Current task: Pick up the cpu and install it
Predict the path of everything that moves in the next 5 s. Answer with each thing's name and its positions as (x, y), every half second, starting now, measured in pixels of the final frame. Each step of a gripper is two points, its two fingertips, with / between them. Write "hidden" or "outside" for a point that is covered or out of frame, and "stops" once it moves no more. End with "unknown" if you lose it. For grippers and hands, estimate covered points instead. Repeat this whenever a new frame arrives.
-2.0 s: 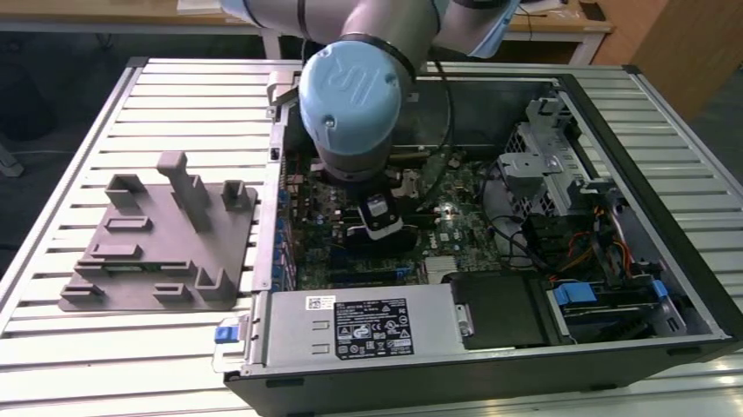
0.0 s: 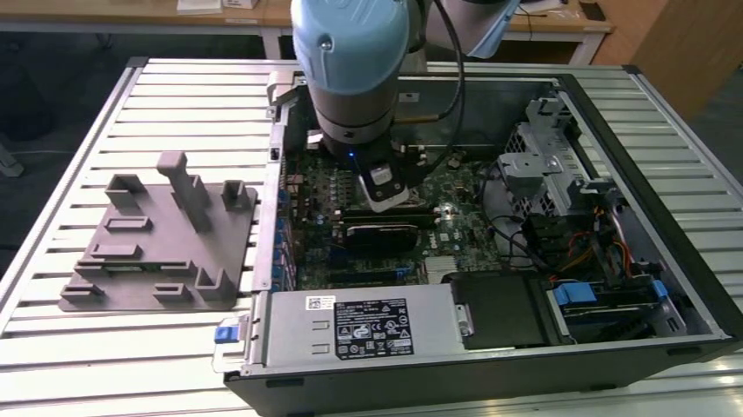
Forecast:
gripper: (358, 175)/(358, 175) (359, 182)/(359, 182) (360, 183)/(359, 183) (360, 180)/(360, 180) (364, 182)/(364, 181) (369, 184)/(368, 184) (374, 189)/(373, 189) (380, 190)/(379, 190) stops

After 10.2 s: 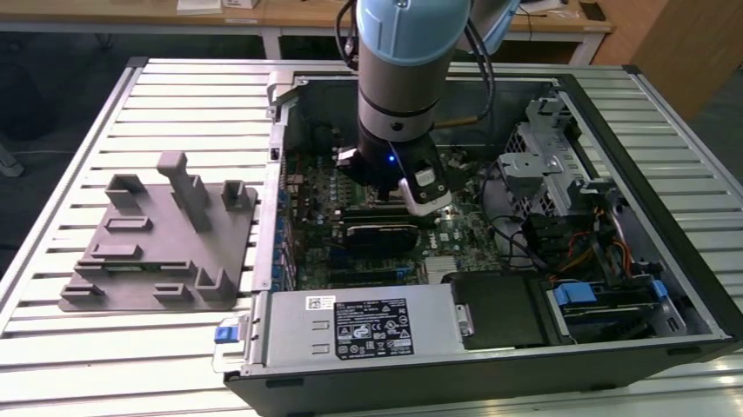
gripper: (382, 198)/(382, 198) (382, 197)/(382, 197) (382, 198)/(382, 198) (382, 200)/(381, 200) (381, 201)/(380, 201) (379, 202)/(379, 202) (378, 203)/(377, 203) (375, 205)/(375, 205) (371, 205)/(371, 205) stops

